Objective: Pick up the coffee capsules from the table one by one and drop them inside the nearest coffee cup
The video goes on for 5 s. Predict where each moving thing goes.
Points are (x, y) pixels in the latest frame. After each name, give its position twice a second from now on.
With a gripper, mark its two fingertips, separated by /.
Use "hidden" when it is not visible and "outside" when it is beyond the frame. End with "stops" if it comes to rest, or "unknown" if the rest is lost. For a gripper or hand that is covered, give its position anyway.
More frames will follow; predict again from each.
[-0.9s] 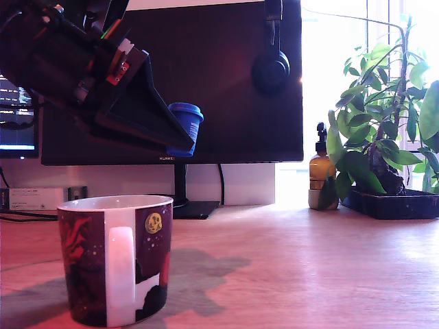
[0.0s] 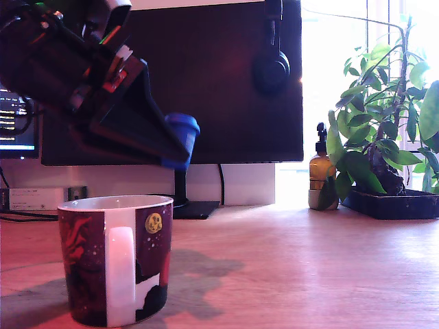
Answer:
blue coffee capsule: (179, 141) (153, 136) (128, 131) (110, 132) (114, 163) (116, 181) hidden hidden hidden hidden hidden
gripper: (173, 160)/(182, 154) (147, 144)/(156, 135) (108, 143)/(116, 136) (95, 157)/(103, 150) (99, 195)/(107, 192) (98, 206)/(106, 204) (98, 199)/(114, 196) (103, 164)/(123, 154) (135, 105)/(135, 105) (84, 142)/(85, 142) (35, 152)/(35, 152)

